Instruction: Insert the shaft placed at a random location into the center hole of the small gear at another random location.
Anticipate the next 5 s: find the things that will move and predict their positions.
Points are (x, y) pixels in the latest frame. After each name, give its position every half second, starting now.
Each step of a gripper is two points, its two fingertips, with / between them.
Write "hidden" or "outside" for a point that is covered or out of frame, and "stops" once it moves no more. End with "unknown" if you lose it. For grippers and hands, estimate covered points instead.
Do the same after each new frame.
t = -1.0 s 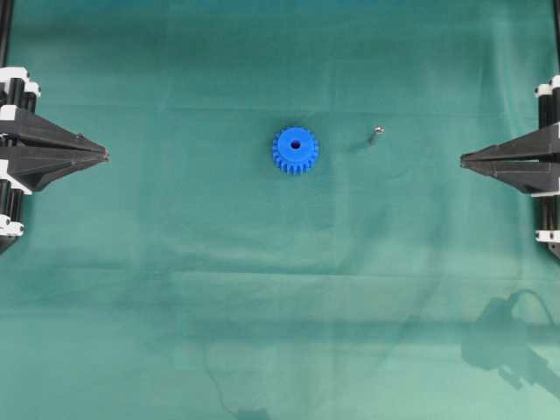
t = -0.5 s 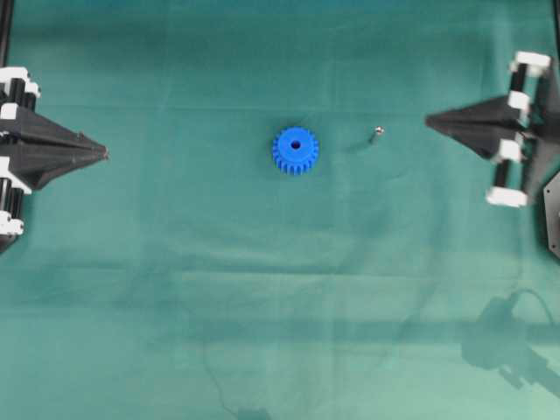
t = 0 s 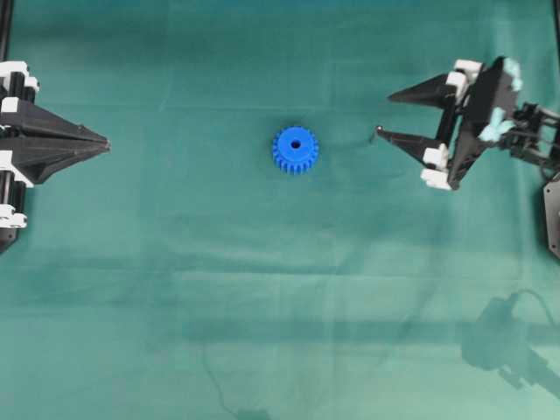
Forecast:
small metal shaft: (376, 134) (376, 134) (372, 133) (350, 129) (329, 126) (304, 127) (291, 132) (291, 133) (292, 134) (293, 136) (294, 138)
right gripper: (388, 98)/(377, 131) (376, 113)/(369, 135) (365, 121)/(363, 131) (343, 119)/(340, 129) (320, 116)/(317, 128) (294, 119)/(291, 130) (281, 125)/(279, 134) (281, 126)/(279, 136) (282, 126)/(280, 137) (283, 128)/(281, 139) (284, 130)/(283, 141)

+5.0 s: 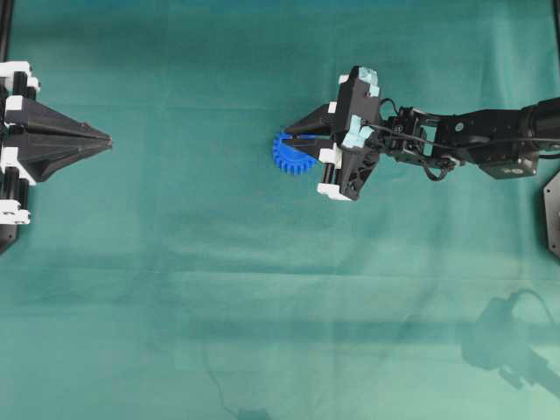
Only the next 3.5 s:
right gripper: (284, 130)/(283, 141) (287, 127)/(283, 147) (289, 123)/(283, 153) (299, 118)/(290, 157) (335, 111)/(327, 152) (372, 104)/(365, 148) (399, 110)/(392, 154) (426, 117)/(420, 160)

